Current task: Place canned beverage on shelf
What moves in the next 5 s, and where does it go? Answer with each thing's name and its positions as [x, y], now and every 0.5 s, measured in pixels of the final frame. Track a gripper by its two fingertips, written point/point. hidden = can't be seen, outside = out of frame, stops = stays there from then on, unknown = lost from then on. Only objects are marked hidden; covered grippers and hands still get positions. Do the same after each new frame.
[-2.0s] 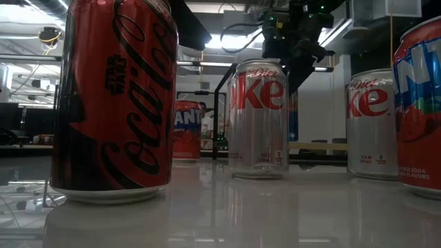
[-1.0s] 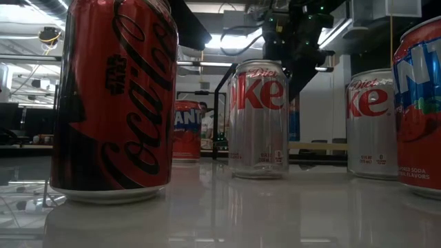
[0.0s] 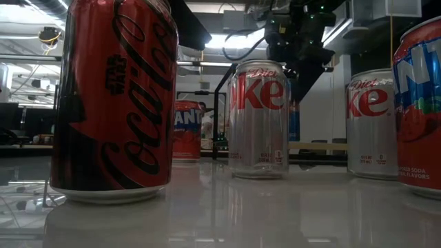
robot's right gripper: [296, 101]/[286, 107] [302, 80]/[293, 87] [322, 55]/[314, 68] [319, 72]/[307, 84] [306, 99]/[300, 104] [295, 98]/[292, 100] [292, 102]/[291, 105] [294, 102]/[292, 106] [306, 96]/[301, 102] [332, 61]/[321, 76] [372, 41]/[360, 61]

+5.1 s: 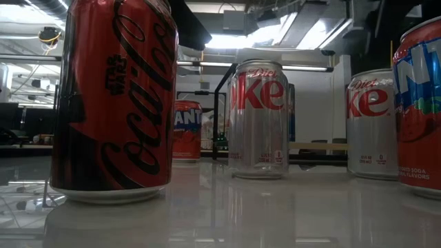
robot's left gripper: [206, 48]/[210, 43] [206, 48]/[210, 43] [206, 48]/[210, 43] [206, 48]/[210, 43] [206, 48]/[210, 43] [206, 48]/[210, 43] [206, 48]/[210, 42] [206, 48]/[210, 42] [206, 48]/[210, 42] [207, 46]/[212, 40] [210, 42]/[216, 33]
robot's right gripper: [379, 41]/[369, 61] [408, 45]/[419, 57] outside outside outside outside outside outside outside [409, 126]/[430, 130] [368, 57]/[380, 67]

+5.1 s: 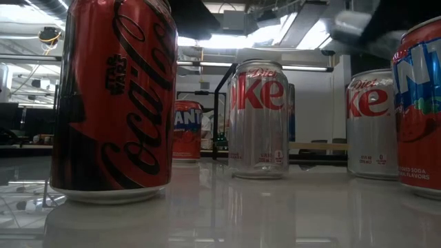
light blue and silver Red Bull can: [378, 37] [348, 7] [320, 5] [292, 7] [276, 7] [253, 11] [247, 11] stops
robot's left gripper: [212, 39]/[218, 30] [213, 37]/[222, 29] [220, 36]/[234, 14] [229, 12]/outside [233, 7]/outside [234, 4]/outside [234, 3]/outside [234, 5]/outside outside stops
robot's right gripper: [360, 44]/[370, 55] [334, 8]/[340, 18] [303, 8]/[310, 10] [273, 19]/[283, 14] [263, 15]/[274, 13] [237, 22]/[250, 22] [233, 18]/[245, 20] [232, 17]/[245, 19] stops

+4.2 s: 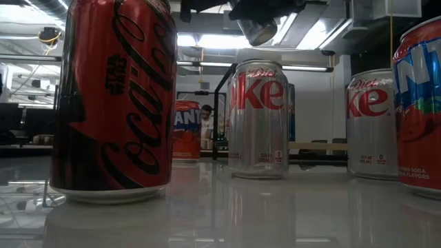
light blue and silver Red Bull can: [247, 10] [248, 9] [249, 8] [243, 8] [208, 15] [173, 22] [187, 44] [195, 67] [190, 97] [184, 120] [188, 120]
robot's left gripper: outside outside outside outside outside [193, 10]/outside [212, 42]/[194, 29] [213, 52]/[195, 42] [202, 82]/[184, 78] [200, 104]/[180, 100] [203, 109]/[181, 105]
robot's right gripper: [232, 17]/[245, 19] [232, 17]/[245, 19] [229, 15]/[248, 19] [244, 5]/[257, 9] outside/[279, 6] outside/[274, 1] outside outside outside outside outside/[219, 6]

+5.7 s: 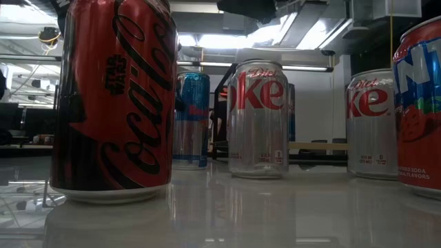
robot's left gripper: [206, 109]/[181, 106] [207, 106]/[182, 100] [204, 111]/[178, 104] [202, 108]/[176, 101] [191, 102]/[170, 94] [183, 102]/[170, 84] [157, 101]/[143, 80] [161, 101]/[152, 86] [160, 118]/[154, 106] [163, 107]/[156, 92] [164, 106]/[156, 91]
robot's right gripper: outside/[219, 6] outside/[219, 6] outside/[219, 6] outside/[219, 6] outside/[220, 8] outside/[224, 19] [220, 48]/[231, 57] [217, 62]/[231, 67] [217, 40]/[230, 42] [210, 57]/[227, 48] [211, 63]/[226, 46]

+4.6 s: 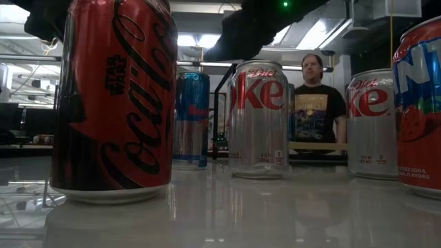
robot's left gripper: [164, 106]/[157, 91] [164, 106]/[156, 91] [164, 106]/[157, 91] [170, 98]/[163, 81] [171, 97]/[164, 80] [177, 88]/[170, 68] [175, 90]/[169, 71] [173, 98]/[168, 83] [166, 109]/[161, 98] [159, 115]/[154, 106] [155, 119]/[150, 111]
robot's right gripper: [206, 59]/[222, 47] [211, 61]/[224, 46] [211, 61]/[215, 54] [209, 63]/[210, 59] [209, 47]/[209, 46] [210, 59]/[210, 59] [208, 81]/[208, 79] [207, 86]/[207, 85] [207, 86]/[206, 85] [214, 83]/[213, 82] [209, 62]/[209, 62]

